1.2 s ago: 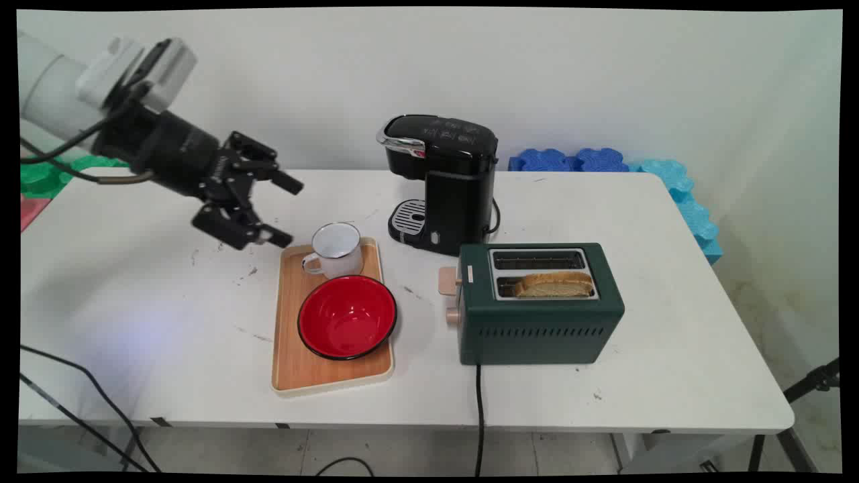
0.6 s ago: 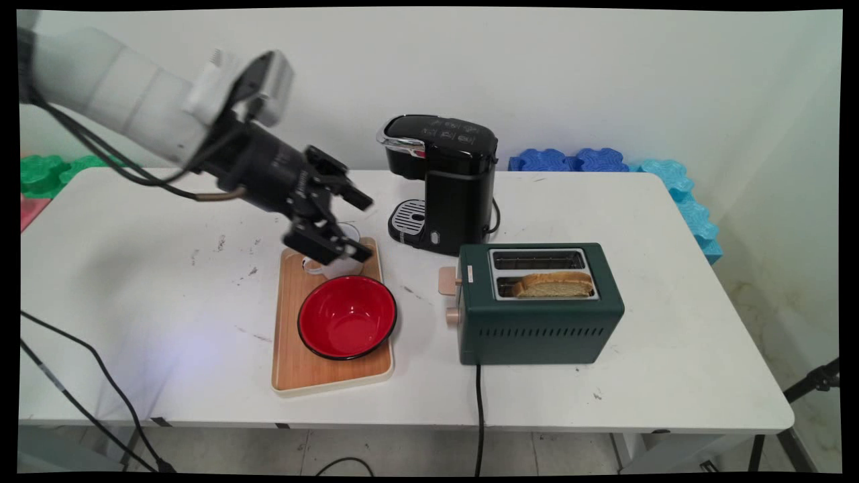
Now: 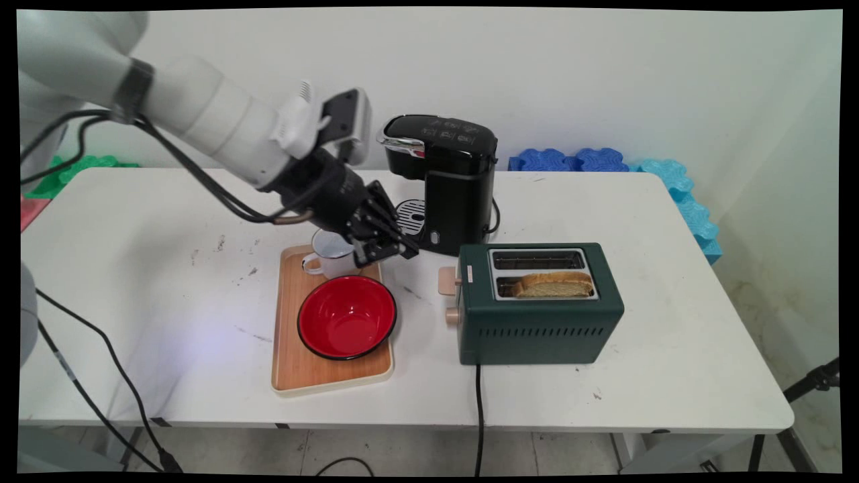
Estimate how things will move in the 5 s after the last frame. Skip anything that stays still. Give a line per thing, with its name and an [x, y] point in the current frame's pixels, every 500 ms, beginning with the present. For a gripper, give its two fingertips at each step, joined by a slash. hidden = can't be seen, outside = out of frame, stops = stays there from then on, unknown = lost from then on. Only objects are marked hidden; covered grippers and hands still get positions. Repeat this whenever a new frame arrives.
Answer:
beige toaster lever: [448, 280] [448, 280] [448, 281] [448, 284] [448, 287] [448, 291] [448, 294] stops
black robot gripper: [416, 250]/[413, 255] [440, 260]/[438, 265] [452, 269]/[449, 274] [454, 275]/[451, 281] [452, 280]/[449, 285] [450, 283]/[448, 288] [453, 286]/[450, 291] [456, 287]/[453, 292] [453, 289]/[451, 295] stops

